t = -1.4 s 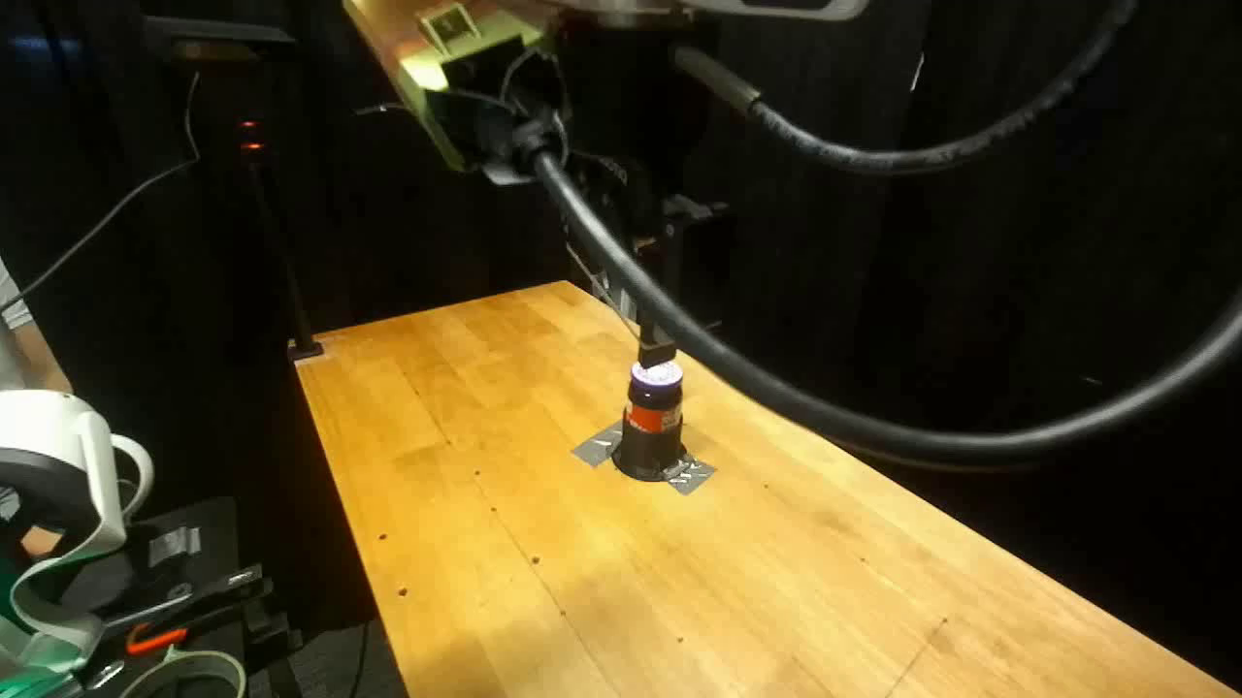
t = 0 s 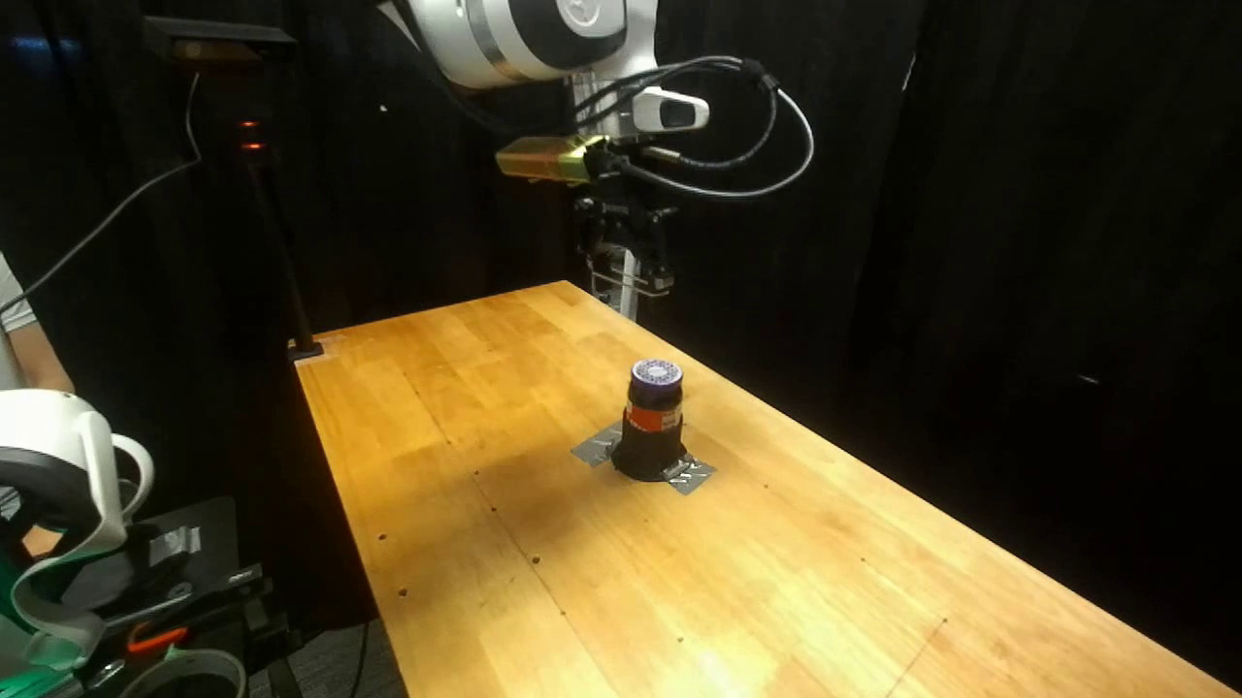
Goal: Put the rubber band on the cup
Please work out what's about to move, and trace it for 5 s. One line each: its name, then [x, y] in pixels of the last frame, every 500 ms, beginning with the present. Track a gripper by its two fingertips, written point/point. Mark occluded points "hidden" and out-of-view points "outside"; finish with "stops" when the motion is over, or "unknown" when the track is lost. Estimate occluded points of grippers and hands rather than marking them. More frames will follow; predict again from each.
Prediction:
thin rubber band: [627, 275] [652, 318] [667, 348] [667, 361] [666, 373] [662, 382] [655, 385] [646, 395] [644, 400] stops
gripper: [660, 307]/[608, 290] [694, 355]/[642, 334] [694, 373]/[643, 347] [694, 394]/[644, 366] [695, 403]/[646, 375] [690, 410]/[640, 381] [684, 411]/[633, 381] [673, 425]/[621, 391] [652, 442]/[615, 415] [641, 444]/[633, 438] [656, 431]/[655, 430]

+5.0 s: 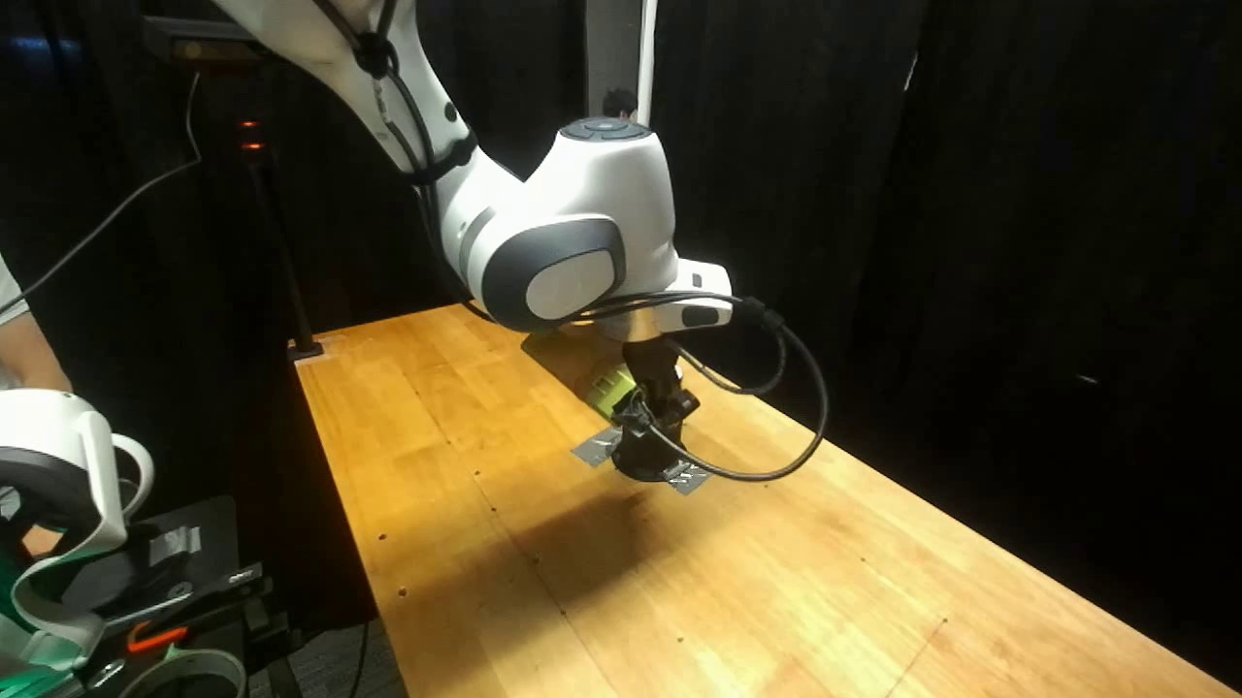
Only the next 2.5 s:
gripper: [656, 431]/[655, 430] [648, 411]/[647, 411] [656, 400]/[655, 400] [652, 403]/[651, 403] [650, 391]/[649, 391] [647, 378]/[646, 377]

